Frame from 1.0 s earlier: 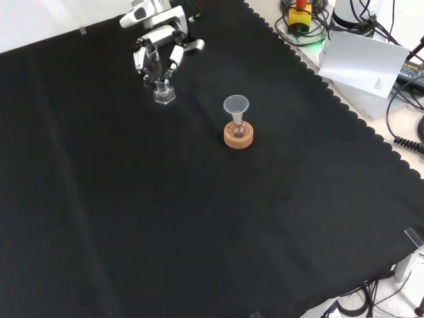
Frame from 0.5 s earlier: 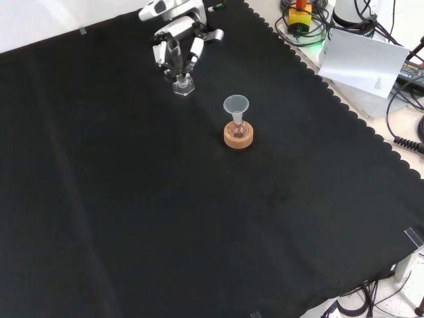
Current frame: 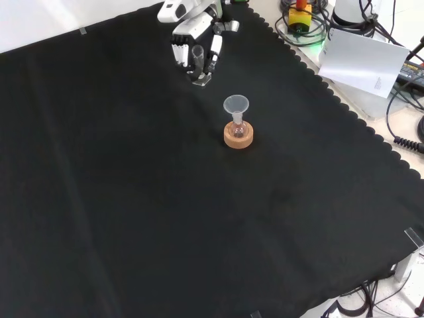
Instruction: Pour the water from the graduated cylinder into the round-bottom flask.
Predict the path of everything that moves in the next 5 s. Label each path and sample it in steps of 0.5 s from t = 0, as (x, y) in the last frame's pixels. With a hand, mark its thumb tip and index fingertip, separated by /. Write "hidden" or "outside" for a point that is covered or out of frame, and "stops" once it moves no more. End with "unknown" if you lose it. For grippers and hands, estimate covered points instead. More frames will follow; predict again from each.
clear graduated cylinder: (199, 65) (203, 56) (205, 55) (208, 56) (211, 57) (214, 59) (217, 60) (219, 63) (221, 66) (223, 69) (225, 70)
white five-fingered robot hand: (207, 70)/(192, 67) (213, 61)/(197, 60) (216, 62)/(200, 62) (220, 64)/(203, 65) (224, 66)/(208, 68) (228, 68)/(212, 71) (231, 69)/(216, 74) (233, 71)/(218, 77) (234, 74)/(220, 80) (235, 78)/(221, 84) (237, 78)/(223, 84)

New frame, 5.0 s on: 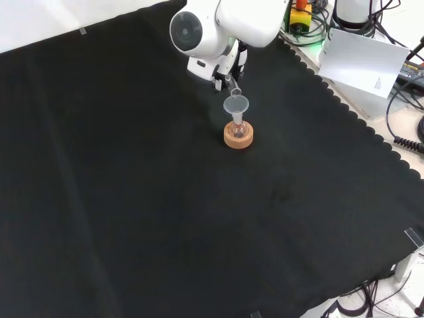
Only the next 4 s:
clear graduated cylinder: (225, 70) (225, 70) (223, 67) stops
white five-fingered robot hand: (237, 78)/(223, 84) (237, 77)/(223, 83) (235, 73)/(221, 80) stops

